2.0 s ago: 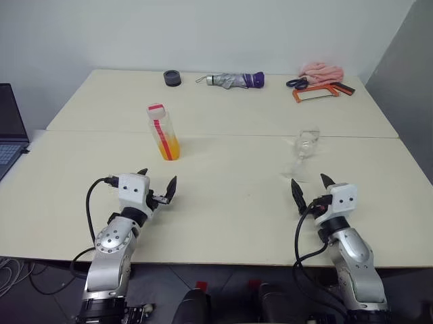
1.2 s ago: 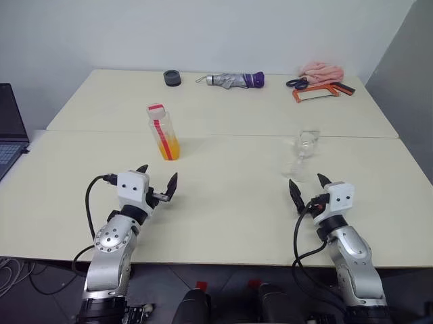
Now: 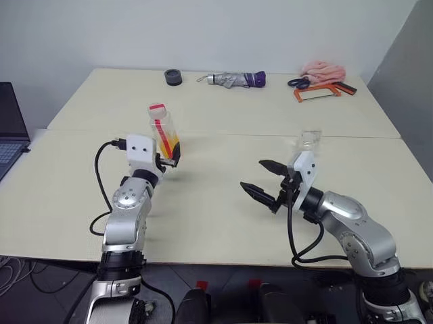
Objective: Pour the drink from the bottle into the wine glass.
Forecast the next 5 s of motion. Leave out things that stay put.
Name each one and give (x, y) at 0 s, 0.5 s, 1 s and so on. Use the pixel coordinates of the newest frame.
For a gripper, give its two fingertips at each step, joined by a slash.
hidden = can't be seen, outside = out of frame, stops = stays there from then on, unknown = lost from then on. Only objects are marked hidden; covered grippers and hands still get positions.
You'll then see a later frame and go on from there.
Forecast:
clear bottle with orange drink: (164, 134) (164, 134) (164, 134) (167, 135) (170, 136) (194, 144) (214, 155) (235, 167) (238, 171) (238, 174) (237, 170)
bottle cap with red stripe: (156, 110) (156, 110) (156, 110) (160, 111) (165, 112) (189, 121) (213, 132) (237, 144) (241, 148) (241, 151) (240, 148)
left gripper: (149, 136)/(179, 142) (147, 126)/(177, 130) (149, 118)/(179, 122) (153, 117)/(179, 121) (157, 118)/(180, 120) (185, 125)/(204, 132) (214, 139)/(227, 150) (243, 152)/(249, 168) (250, 156)/(254, 173) (251, 158)/(255, 175) (249, 152)/(255, 168)
right gripper: (240, 182)/(258, 161) (233, 180)/(251, 157) (223, 177)/(239, 151) (224, 175)/(241, 149) (226, 174)/(243, 147) (233, 167)/(251, 142) (227, 159)/(247, 135) (222, 151)/(242, 128) (223, 151)/(239, 130) (229, 157)/(238, 134) (234, 151)/(252, 125)

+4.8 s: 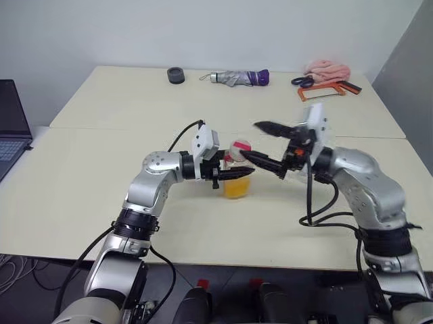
left gripper: (250, 153)/(255, 169) (249, 150)/(255, 165) (248, 149)/(254, 165) (245, 155)/(249, 172) (246, 154)/(250, 171) (249, 151)/(254, 166) (249, 150)/(255, 166) (247, 154)/(252, 171) (245, 157)/(249, 174) stops
right gripper: (239, 151)/(254, 124) (225, 150)/(249, 127) (224, 145)/(241, 132) (222, 156)/(228, 138) (222, 156)/(235, 135) (224, 151)/(249, 129) (224, 146)/(245, 132) (225, 151)/(235, 136) (229, 164)/(240, 139) (224, 158)/(243, 129) (230, 157)/(250, 128)

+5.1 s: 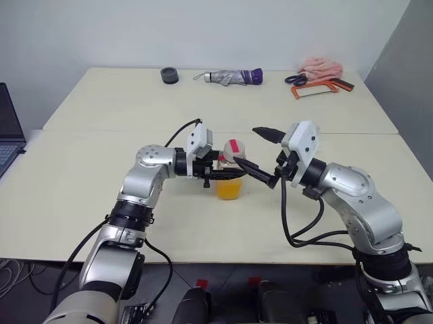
right gripper: (233, 157)/(252, 129) (224, 159)/(243, 128) (218, 157)/(237, 128) (216, 155)/(236, 127) (215, 153)/(234, 125) (219, 153)/(240, 128) (224, 153)/(243, 130) (225, 155)/(245, 132) (225, 157)/(245, 134) stops

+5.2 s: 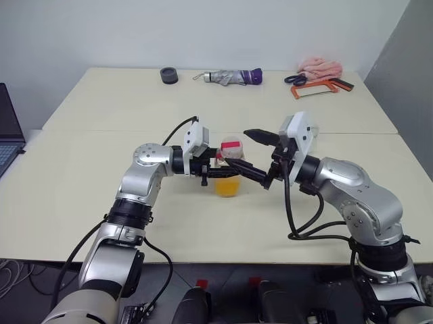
clear bottle with orange drink: (229, 169) (229, 169) (229, 169) (228, 169) (221, 163) (201, 146) (152, 131) (145, 131) stops
bottle cap with red stripe: (231, 147) (231, 147) (236, 142) (270, 137) (342, 191) (340, 197) hidden (344, 198) hidden hidden (342, 197)
left gripper: (242, 153)/(246, 170) (242, 153)/(246, 170) (242, 153)/(246, 170) (240, 153)/(245, 170) (230, 146)/(238, 161) (202, 127)/(216, 137) (141, 113)/(162, 117) (130, 113)/(162, 119) (143, 132)/(173, 139) (156, 151)/(183, 159) (191, 166)/(210, 182)
right gripper: (224, 159)/(244, 132) (218, 156)/(235, 130) (224, 146)/(234, 130) (258, 138)/(272, 126) (331, 188)/(350, 184) (309, 185)/(335, 175) (218, 168)/(235, 143) (198, 172)/(214, 146) (218, 165)/(236, 144) (238, 158)/(259, 142) (275, 140)/(297, 135)

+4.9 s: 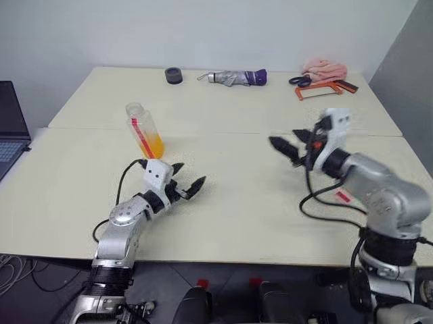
clear bottle with orange drink: (145, 131) (141, 132) (141, 132) (141, 132) (141, 132) (141, 133) (141, 134) (137, 135) (133, 136) stops
bottle cap with red stripe: (343, 198) (340, 196) (340, 196) (340, 196) (340, 196) hidden hidden hidden (334, 194) stops
clear wine glass: hidden (301, 151) (301, 151) (302, 151) (309, 105) (308, 126) (306, 148) (278, 144) (244, 139) (236, 139) (236, 139)
left gripper: (183, 163)/(206, 176) (220, 178)/(225, 207) (221, 179)/(226, 208) (221, 178)/(227, 206) (221, 176)/(227, 203) (220, 172)/(228, 198) (219, 169)/(229, 194) (201, 160)/(214, 185) (182, 153)/(199, 177) (180, 142)/(199, 167) (179, 147)/(199, 170)
right gripper: (269, 138)/(292, 130) (302, 148)/(316, 155) (292, 156)/(306, 163) (286, 157)/(292, 158) (295, 123)/(300, 123) (293, 140)/(298, 140) (292, 158)/(296, 157) (264, 156)/(271, 154) (232, 153)/(241, 151) (222, 162)/(245, 151) (238, 174)/(256, 156)

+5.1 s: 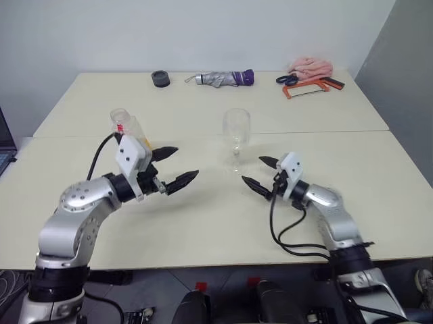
clear bottle with orange drink: (132, 136) (136, 135) (141, 134) (144, 134) (144, 134) (153, 130) (190, 113) (214, 101) (216, 97) (218, 94) (220, 91)
bottle cap with red stripe: (334, 194) (336, 196) (339, 198) (341, 199) (341, 199) (341, 199) hidden hidden hidden hidden hidden
clear wine glass: (236, 139) (239, 139) (244, 140) stops
left gripper: (179, 148)/(199, 171) (155, 154)/(179, 169) (134, 148)/(161, 158) (125, 143)/(154, 149) (130, 136)/(156, 141) (140, 128)/(161, 134) (178, 112)/(197, 121) (206, 92)/(222, 108) (211, 86)/(221, 105) (217, 80)/(221, 102) (222, 76)/(221, 100)
right gripper: (242, 176)/(258, 157) (239, 190)/(255, 166) (233, 199)/(247, 171) (227, 203)/(241, 173) (224, 201)/(238, 169) (223, 195)/(239, 163) (233, 172)/(254, 145) (242, 148)/(269, 128) (245, 148)/(273, 128) (249, 148)/(277, 128) (252, 148)/(279, 128)

